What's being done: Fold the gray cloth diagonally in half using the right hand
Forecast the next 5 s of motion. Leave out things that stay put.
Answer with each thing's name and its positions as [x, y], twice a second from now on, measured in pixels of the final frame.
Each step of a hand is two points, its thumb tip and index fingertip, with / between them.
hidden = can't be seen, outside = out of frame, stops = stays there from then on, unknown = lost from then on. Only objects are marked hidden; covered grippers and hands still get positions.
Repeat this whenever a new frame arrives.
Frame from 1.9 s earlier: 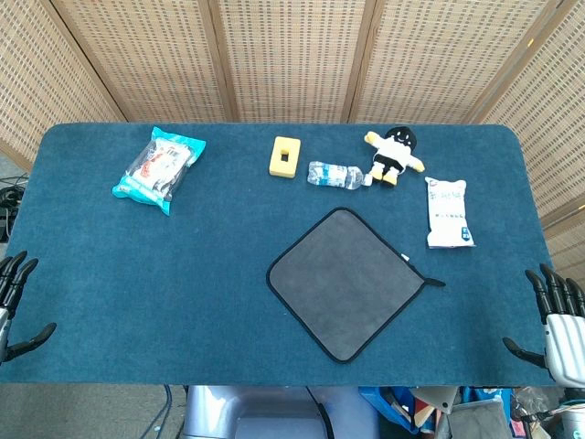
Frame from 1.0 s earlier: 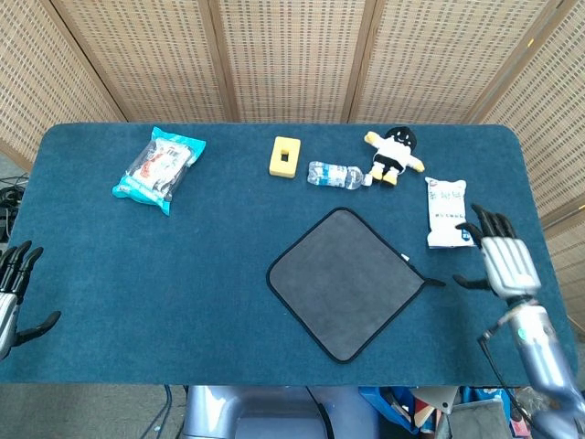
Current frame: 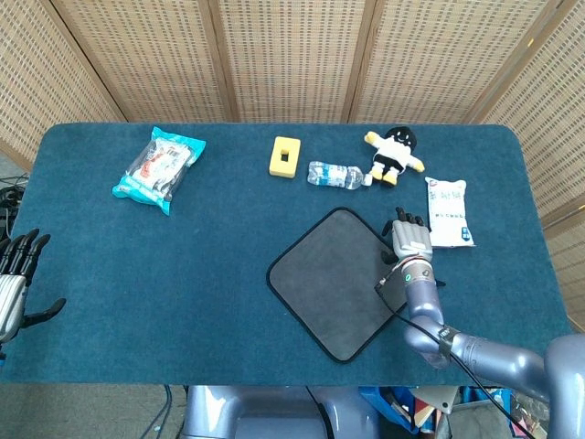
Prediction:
gray cloth with green underside: [346, 284] [346, 284] [346, 284] [346, 284] [346, 284] [345, 284] [340, 286] [337, 291] [334, 296] [332, 296] [329, 299]
right robot hand: [384, 256]/[383, 235] [386, 255]/[385, 241] [391, 252]/[390, 243] [384, 251]/[383, 243] [384, 249]/[383, 241] [379, 250]/[378, 241] [367, 260]/[366, 251] [355, 273]/[353, 265] [341, 284]/[338, 276] [335, 290]/[332, 282] [323, 298]/[319, 290]

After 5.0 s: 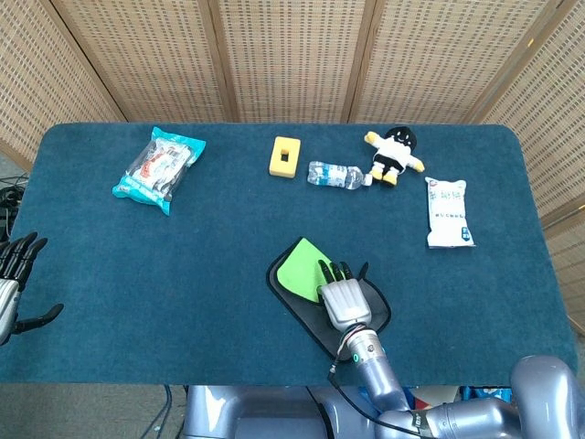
right robot hand: [323, 298]/[319, 290] [322, 302]/[318, 293] [318, 307]/[315, 300] [318, 311]/[314, 303] [318, 315]/[307, 296] [325, 315]/[312, 282] [350, 308]/[344, 268] [363, 305]/[360, 278] [369, 301]/[366, 280] [368, 300]/[365, 283] [364, 307]/[360, 288]

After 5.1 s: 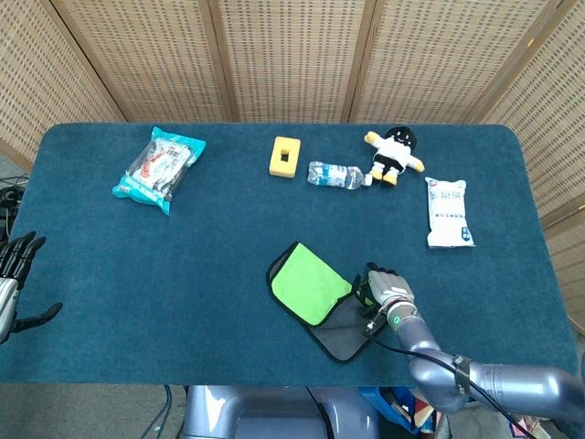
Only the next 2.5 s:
right robot hand: [363, 308]/[358, 289] [364, 339]/[356, 314] [360, 367]/[340, 322] [357, 366]/[335, 310] [363, 324]/[345, 268] [373, 294]/[355, 240]

